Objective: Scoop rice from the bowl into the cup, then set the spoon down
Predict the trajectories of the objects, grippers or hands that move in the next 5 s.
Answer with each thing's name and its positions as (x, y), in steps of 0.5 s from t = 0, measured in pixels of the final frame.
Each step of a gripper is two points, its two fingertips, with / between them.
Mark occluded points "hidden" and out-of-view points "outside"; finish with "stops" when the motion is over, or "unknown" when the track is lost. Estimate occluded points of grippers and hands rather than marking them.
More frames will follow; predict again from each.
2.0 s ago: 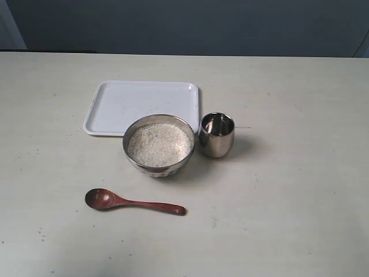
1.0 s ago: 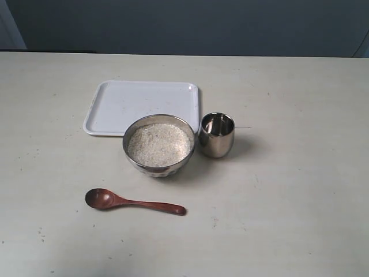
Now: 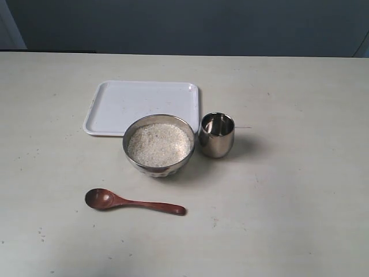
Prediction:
dark red wooden spoon: (135, 203) (135, 203) (135, 203) (135, 203) (135, 203) (135, 203) (135, 203) (132, 196) (121, 175) (161, 112) (181, 117)
robot's right gripper: outside (280, 33)/(280, 33) (216, 179)/(219, 175) (163, 241)/(175, 214) (157, 235)/(167, 210) (156, 223)/(165, 197) (159, 223)/(166, 198) (161, 219)/(164, 209) (164, 220)/(167, 208) (192, 125)/(193, 113) (205, 122)/(204, 111)

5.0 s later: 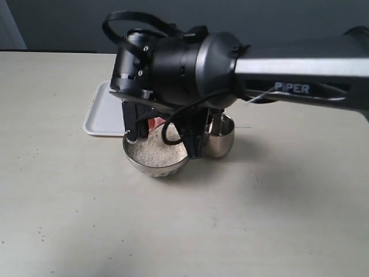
dark red wooden spoon: (181, 117) (182, 117) (182, 121) (185, 131) (188, 145) (189, 151) (192, 149) (195, 147) (215, 125) (243, 104) (261, 126)
robot's right gripper: (205, 122)/(204, 111) (207, 121)/(206, 111) (205, 130)/(205, 120) (211, 136)/(211, 126) (219, 149)/(218, 139) (216, 164)/(216, 154) (214, 169)/(215, 158) (222, 164)/(225, 154) (240, 141)/(245, 131) (267, 129)/(272, 121) (287, 150)/(291, 142)

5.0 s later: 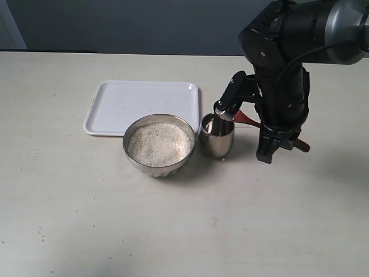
dark red wooden spoon: (261, 126) (261, 129) (257, 129) (254, 120) (251, 115) (247, 111) (246, 109) (249, 114) (249, 112) (249, 110) (250, 108)
robot's right gripper: (287, 150)/(291, 142) (286, 153)/(290, 144) (281, 154)/(285, 146) (277, 141)/(281, 132) (274, 135)/(277, 127) (271, 131)/(275, 122) (269, 129)/(273, 120) (272, 134)/(275, 126) (272, 132)/(276, 123) (274, 131)/(278, 122) (274, 129)/(278, 120)

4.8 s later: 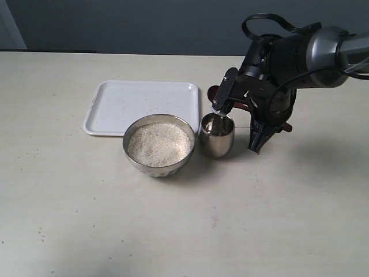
dark red wooden spoon: (249, 109) (251, 107) (249, 111) (249, 114) (254, 116) (257, 117) (255, 115) (253, 113) (254, 118) (248, 121) (248, 115)
robot's right gripper: (273, 130)/(277, 121) (275, 127)/(279, 119) (280, 137)/(283, 128) (274, 132)/(277, 123) (278, 129)/(281, 120) (280, 132)/(283, 123) (281, 132)/(285, 123) (279, 129)/(282, 120) (284, 130)/(287, 121) (277, 133)/(280, 123) (281, 121)/(283, 111)

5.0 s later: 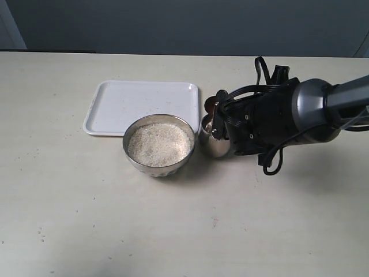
dark red wooden spoon: (248, 115) (248, 113) (247, 111) (246, 110) (242, 109) (222, 90) (184, 44) (163, 66) (158, 83) (158, 88) (159, 89)
robot's right gripper: (281, 121)/(283, 111) (281, 115)/(282, 105) (283, 112)/(284, 102) (281, 112)/(283, 101) (264, 120)/(268, 111) (241, 108)/(245, 99) (202, 71)/(207, 63) (178, 89)/(183, 83) (174, 108)/(179, 102) (175, 115)/(180, 109) (175, 115)/(180, 109)

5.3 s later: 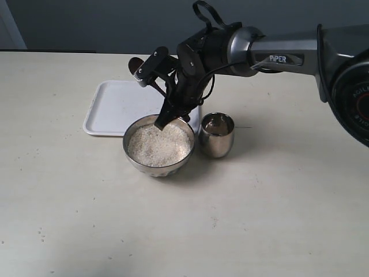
dark red wooden spoon: (159, 89) (159, 91) (156, 100) (142, 123) stops
robot's right gripper: (175, 116)/(180, 110) (175, 117)/(180, 111) (174, 122)/(184, 110) (174, 117)/(185, 105) (219, 80)/(220, 78) outside outside stops

